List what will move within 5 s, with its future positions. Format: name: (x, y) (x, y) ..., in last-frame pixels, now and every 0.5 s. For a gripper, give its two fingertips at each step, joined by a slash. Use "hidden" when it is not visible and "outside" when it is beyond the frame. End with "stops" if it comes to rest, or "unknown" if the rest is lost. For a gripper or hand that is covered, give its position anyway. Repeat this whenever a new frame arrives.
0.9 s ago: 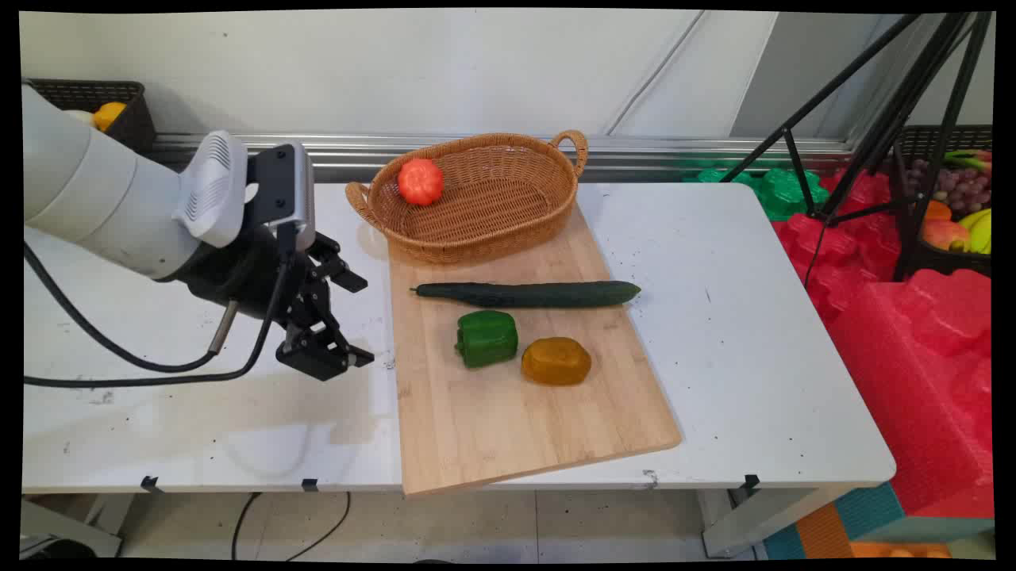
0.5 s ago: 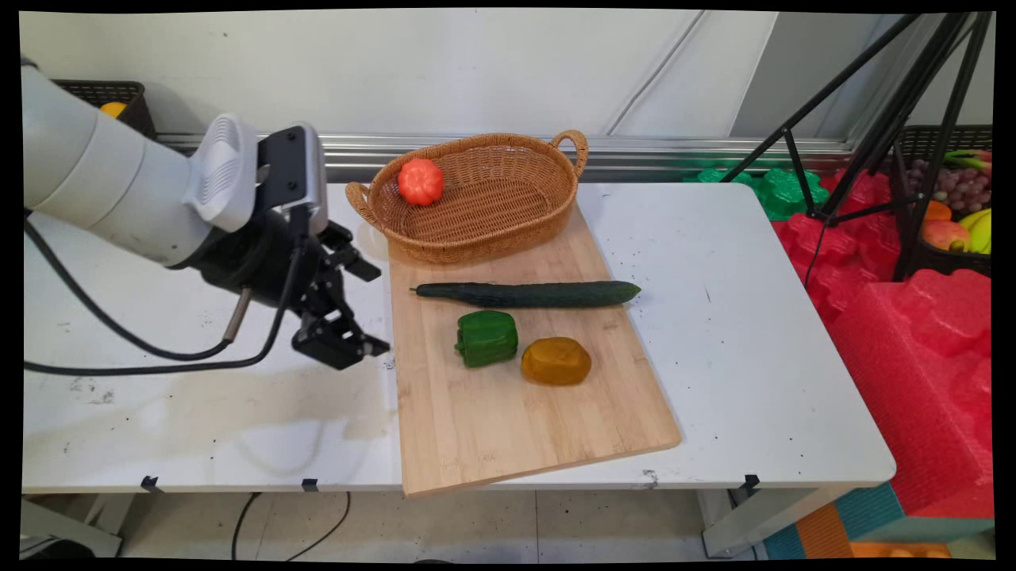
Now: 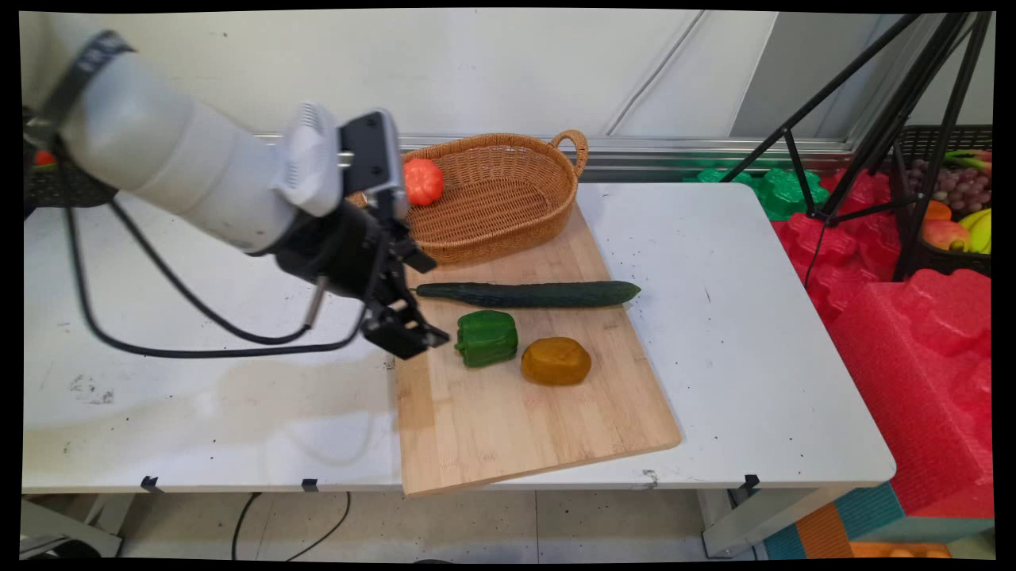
brown kiwi: (556, 362) (556, 362) (556, 362) (556, 362) (557, 355) (560, 329) (555, 258) (532, 179) (521, 158) (525, 168) (529, 178)
robot gripper: (448, 338)/(435, 265) (507, 350)/(498, 281) (546, 370)/(533, 308) (554, 387)/(544, 328) (553, 379)/(550, 328) (554, 349)/(552, 309) (552, 275)/(548, 243) (537, 192)/(528, 165) (530, 167)/(517, 143) (536, 174)/(520, 154) (541, 181)/(523, 164)

